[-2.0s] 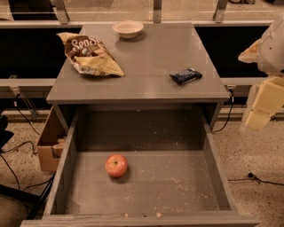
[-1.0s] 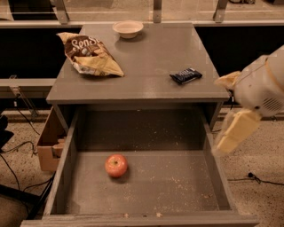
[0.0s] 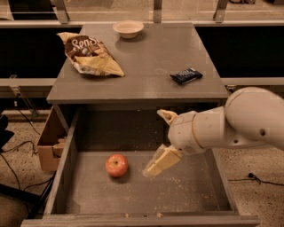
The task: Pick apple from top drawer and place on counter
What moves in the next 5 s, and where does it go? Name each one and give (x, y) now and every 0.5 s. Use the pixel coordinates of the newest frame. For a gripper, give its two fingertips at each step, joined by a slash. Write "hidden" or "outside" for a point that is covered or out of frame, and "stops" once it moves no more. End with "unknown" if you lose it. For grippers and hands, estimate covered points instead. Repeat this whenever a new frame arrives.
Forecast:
red apple: (116, 166) (116, 166) (116, 166) (116, 166) (116, 166) (116, 166) (116, 166) (116, 163) (119, 148) (123, 127) (128, 106)
robot gripper: (146, 175)/(158, 112) (118, 175)/(136, 120) (106, 174)/(127, 125) (100, 173)/(123, 129) (99, 177)/(123, 133) (102, 180)/(126, 136) (107, 182)/(125, 145) (107, 178)/(121, 150) (109, 162)/(123, 138) (113, 141)/(128, 117) (117, 120)/(132, 97)

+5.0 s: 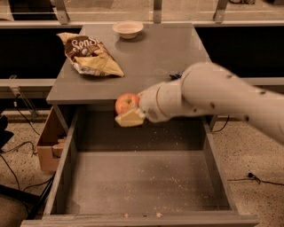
red apple: (128, 106) (137, 72) (147, 55) (153, 46) (156, 40) (158, 35) (163, 34) (167, 42) (166, 45) stops
robot gripper: (117, 120)/(132, 97) (124, 82)/(141, 65) (134, 63)/(150, 49) (140, 52)/(156, 40) (143, 46)/(158, 35) (146, 40)/(161, 29) (151, 38)/(166, 28) (155, 45)/(170, 35) (155, 48)/(169, 39) stops

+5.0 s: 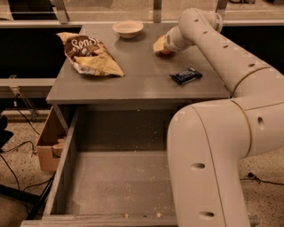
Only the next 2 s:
robot gripper: (154, 49)/(170, 38) (146, 49)/(175, 34) (143, 50)/(177, 32) (154, 40)/(186, 21) (169, 27)/(200, 4)

